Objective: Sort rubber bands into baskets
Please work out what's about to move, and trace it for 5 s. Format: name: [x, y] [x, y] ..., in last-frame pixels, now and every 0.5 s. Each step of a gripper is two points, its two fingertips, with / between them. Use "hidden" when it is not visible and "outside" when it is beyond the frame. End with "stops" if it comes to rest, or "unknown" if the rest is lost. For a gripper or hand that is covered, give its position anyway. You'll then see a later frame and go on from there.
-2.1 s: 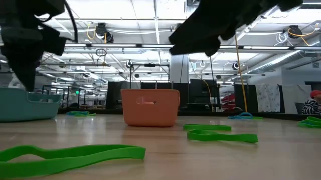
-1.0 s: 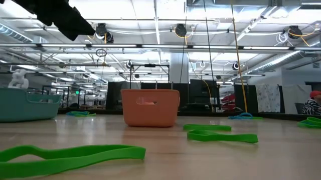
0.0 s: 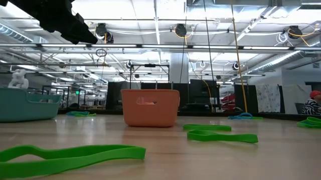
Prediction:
blue rubber band: hidden hidden hidden hidden hidden hidden hidden hidden [66, 71] [18, 85] hidden
robot's left gripper: [97, 41]/[93, 37] [101, 36]/[97, 31] outside outside outside outside outside [155, 23]/[154, 23] [61, 70]/[61, 70] [25, 81]/[25, 80] [20, 81]/[20, 80]
robot's right gripper: outside outside outside outside outside outside outside outside [196, 2]/[190, 18] [204, 6]/[196, 21] [204, 5]/[196, 21]

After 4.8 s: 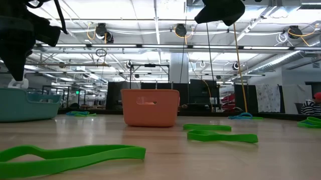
blue rubber band: [80, 114] [80, 114] [80, 114] [80, 114] [80, 114] [80, 113] [79, 106] [70, 96] [53, 94] [40, 93] hidden
robot's left gripper: [19, 81]/[19, 80] [36, 80]/[37, 80] [73, 85]/[76, 86] [80, 109]/[84, 109] [81, 110]/[83, 111] [81, 117]/[82, 118] [84, 109]/[84, 109] [90, 78]/[90, 78] [34, 88]/[34, 88] [30, 90]/[31, 90] [48, 86]/[49, 84]
robot's right gripper: [204, 5]/[196, 21] [200, 9]/[194, 24] [186, 24]/[184, 35] [201, 56]/[199, 61] [204, 63]/[202, 68] [200, 60]/[199, 65] [200, 59]/[198, 65] [199, 59]/[199, 65] [199, 57]/[198, 65] [191, 62]/[194, 67] [224, 74]/[224, 72]

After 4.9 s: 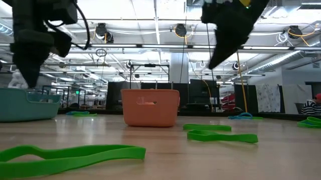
blue rubber band: [244, 116] [244, 116] [244, 116] [245, 116] [245, 116] [243, 94] [204, 40] [180, 10] [161, 14] [162, 15] [160, 11]
robot's left gripper: [33, 88]/[34, 86] [108, 48]/[108, 43] [118, 47]/[116, 42] [123, 49]/[121, 45] [130, 38]/[128, 34] [147, 47]/[146, 42] [161, 29]/[157, 22] [157, 12]/[151, 4] [157, 10]/[150, 2] [157, 10]/[150, 2] [158, 13]/[152, 6]
robot's right gripper: [208, 69]/[209, 69] [242, 92]/[243, 87] [244, 106]/[244, 101] [252, 120]/[250, 115] [251, 115]/[251, 115] [240, 93]/[240, 93] [204, 32]/[204, 32] outside outside outside outside

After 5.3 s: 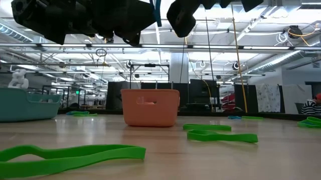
blue rubber band: [156, 8] [154, 9] [160, 57] [134, 62] [54, 92] [31, 97] hidden hidden hidden hidden hidden
robot's left gripper: [158, 15]/[151, 8] [156, 14]/[156, 14] [157, 60]/[157, 59] [142, 67]/[142, 67] [53, 90]/[53, 90] [22, 98]/[22, 98] [24, 97]/[24, 99] [54, 87]/[56, 89] [114, 48]/[114, 46] [123, 50]/[118, 44] [123, 50]/[118, 45]
robot's right gripper: outside outside [168, 33]/[165, 44] [190, 74]/[188, 80] [193, 70]/[189, 76] [193, 69]/[189, 76] [193, 69]/[189, 76] [231, 67]/[227, 76] outside outside outside

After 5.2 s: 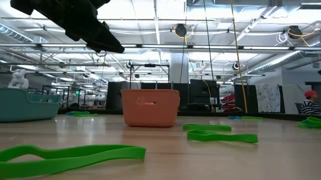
robot's left gripper: [123, 51]/[118, 45] [124, 50]/[119, 44] [125, 43]/[120, 36] [125, 44]/[119, 36] [125, 44]/[119, 37] [125, 44]/[119, 37] [125, 44]/[119, 37] [125, 44]/[119, 37] [124, 44]/[119, 37] [124, 45]/[118, 38] [109, 60]/[102, 53]
robot's right gripper: outside outside outside outside outside outside outside outside outside outside [196, 9]/[196, 9]

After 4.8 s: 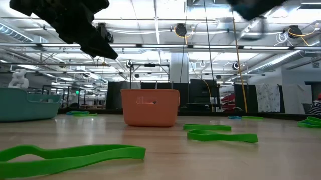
blue rubber band: [247, 25] [151, 30] [145, 37] [142, 39] [122, 44] [90, 51] [54, 66] [14, 87] hidden hidden hidden
robot's left gripper: [116, 58]/[110, 52] [117, 34]/[109, 23] [130, 37]/[126, 28] [133, 41]/[127, 33] [130, 39]/[130, 37] [112, 48]/[112, 47] [31, 81]/[31, 81] [13, 88]/[12, 88] [1, 88]/outside outside outside
robot's right gripper: [248, 20]/[248, 20] [161, 26]/[161, 26] [152, 37]/[152, 37] [151, 36]/[151, 36] [151, 36]/[151, 37] [151, 35]/[151, 39] [152, 35]/[152, 41] [154, 38]/[154, 43] stops

